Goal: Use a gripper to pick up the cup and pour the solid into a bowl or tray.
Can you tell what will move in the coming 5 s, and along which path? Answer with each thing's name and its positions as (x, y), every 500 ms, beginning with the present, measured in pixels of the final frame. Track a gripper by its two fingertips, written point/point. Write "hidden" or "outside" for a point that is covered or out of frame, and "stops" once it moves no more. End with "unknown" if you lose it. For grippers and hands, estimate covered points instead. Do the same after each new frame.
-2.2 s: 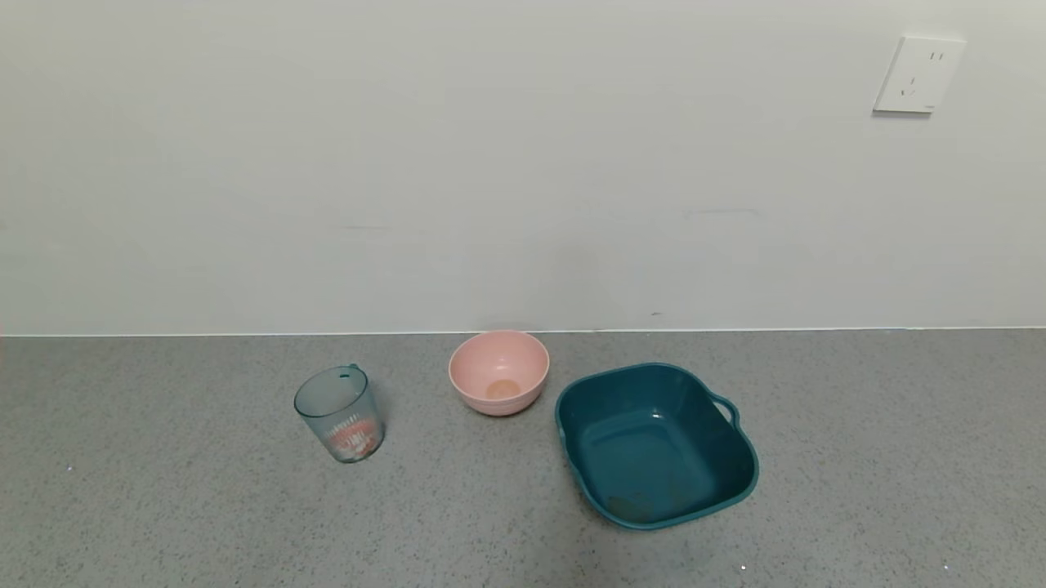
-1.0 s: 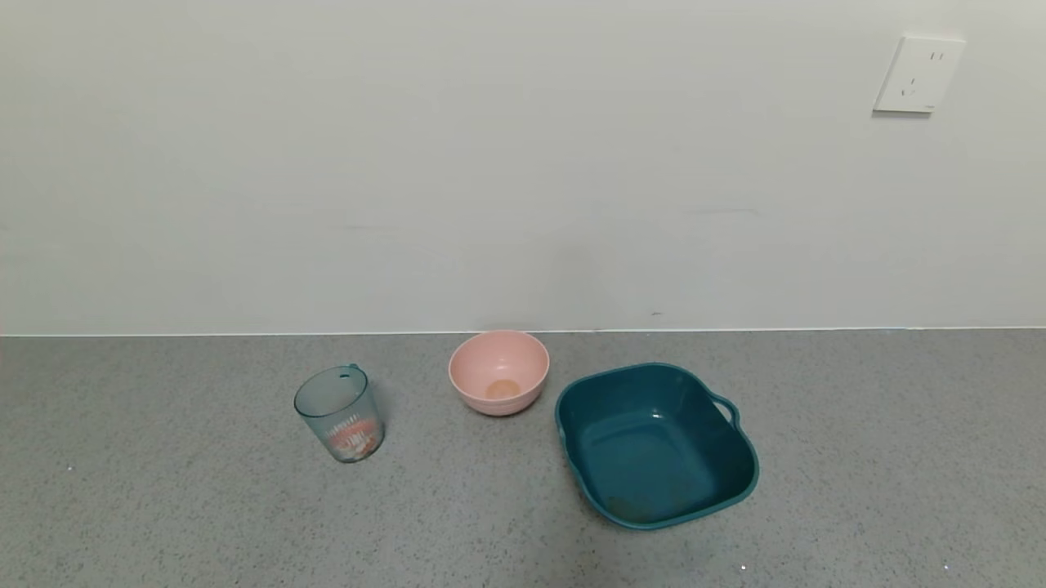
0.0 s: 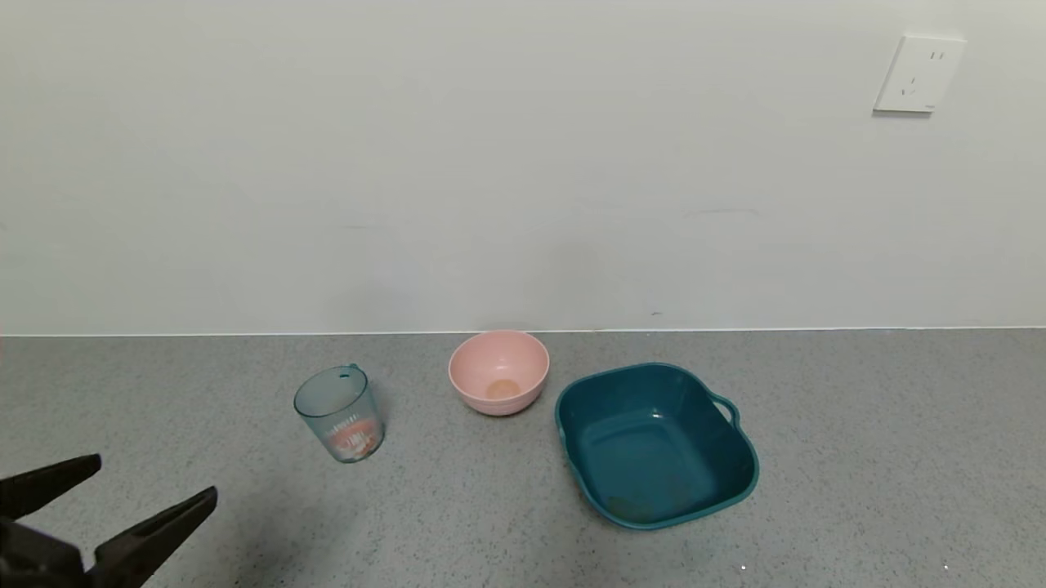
robot's left gripper: (78, 467)/(197, 493) (204, 425)/(298, 444) (244, 414)/(329, 428) (266, 416)/(346, 427) (284, 419)/(360, 426) (298, 420)/(371, 426) (319, 418)/(388, 422) (321, 416)/(389, 420) (324, 412)/(391, 415) (327, 410)/(389, 412) (333, 409)/(383, 411)

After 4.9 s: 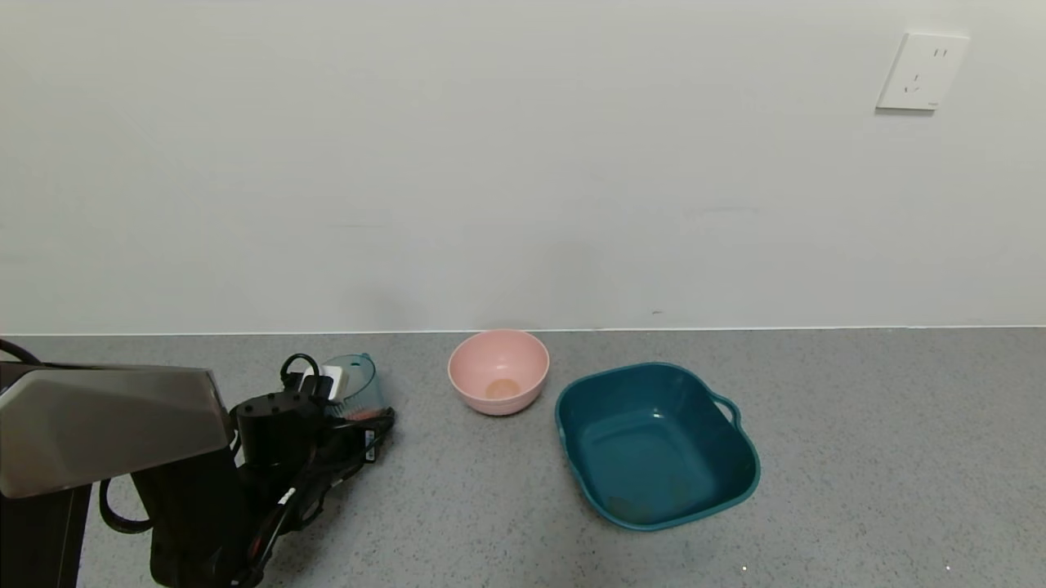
translucent blue cup: (351, 402) (351, 400) (349, 395) (345, 378) (349, 339) (371, 303) (397, 281) (415, 275) (423, 280) (431, 285) (446, 297)
small orange and white pieces: (364, 428) (364, 427) (362, 423) (355, 407) (351, 370) (362, 333) (381, 310) (395, 301) (405, 302) (415, 304) (445, 315)
robot's left gripper: (333, 409)/(383, 411) (333, 409)/(383, 411) (330, 403)/(380, 406) (322, 385)/(374, 394) (319, 343)/(371, 361) (340, 306)/(390, 331) (366, 268)/(409, 303) (379, 255)/(409, 299) (388, 253)/(405, 301) (404, 252)/(410, 298) (428, 262)/(423, 306)

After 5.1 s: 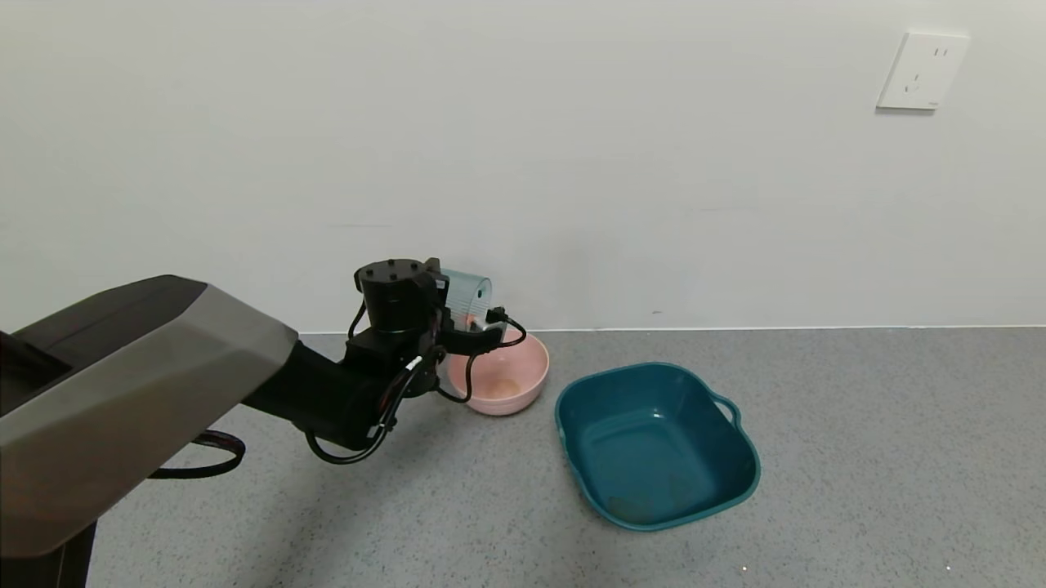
translucent blue cup: (448, 299) (452, 299) (447, 300) (446, 302) (446, 302) (439, 303) (428, 305) (413, 293) (391, 292) (366, 293) (336, 296)
small orange and white pieces: (449, 317) (468, 325) (481, 350) (492, 372) (498, 381) stops
robot's left gripper: (431, 263)/(423, 307) (440, 262)/(424, 304) (441, 261)/(419, 302) (445, 266)/(417, 303) (447, 266)/(418, 303) (443, 264)/(416, 303) (410, 267)/(401, 314) (377, 264)/(392, 312) (344, 274)/(382, 314) (320, 296)/(375, 323) (285, 310)/(349, 322)

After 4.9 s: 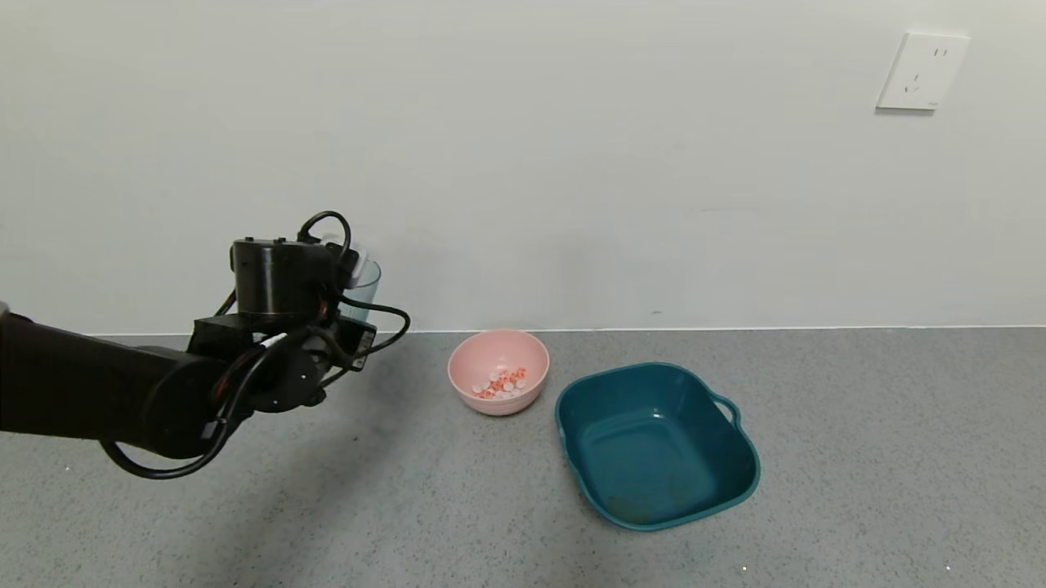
translucent blue cup: (342, 296) (320, 296) (317, 307) (321, 329) (332, 369) (336, 388) (338, 400) (342, 407) stops
robot's left gripper: (295, 306)/(356, 323) (291, 318)/(354, 319) (291, 333)/(354, 330) (297, 358)/(356, 354) (305, 387)/(361, 382) (309, 408)/(365, 404) (313, 416)/(368, 412) (315, 423)/(369, 419) (317, 424)/(371, 420) (311, 424)/(376, 419) (308, 423)/(378, 419)

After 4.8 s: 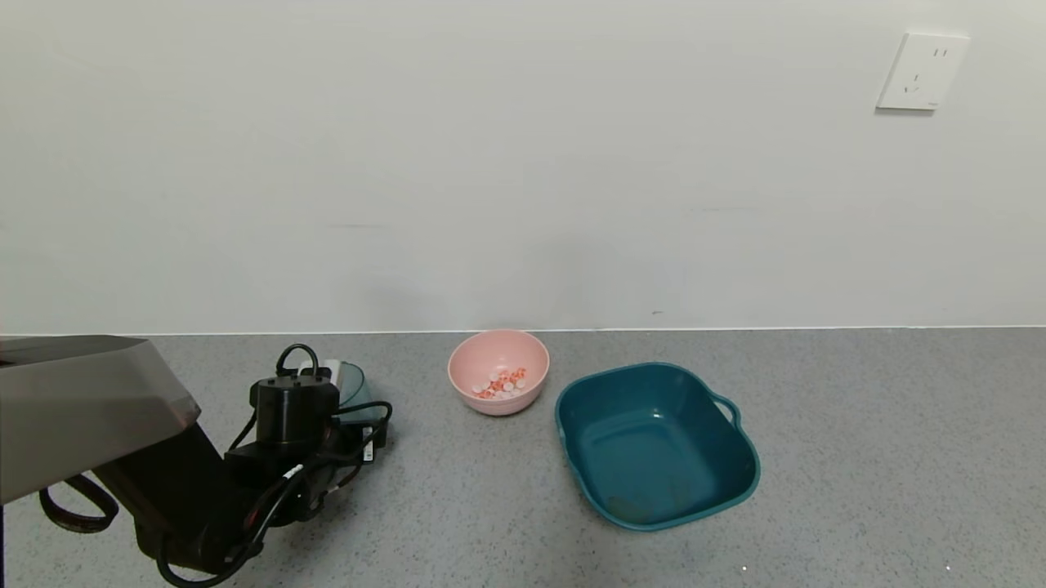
robot's left gripper: (309, 424)/(378, 419) (294, 426)/(369, 422) (250, 430)/(337, 423) (193, 420)/(295, 408) (126, 408)/(246, 395) (31, 437)/(168, 427) outside/(31, 508) outside outside outside outside

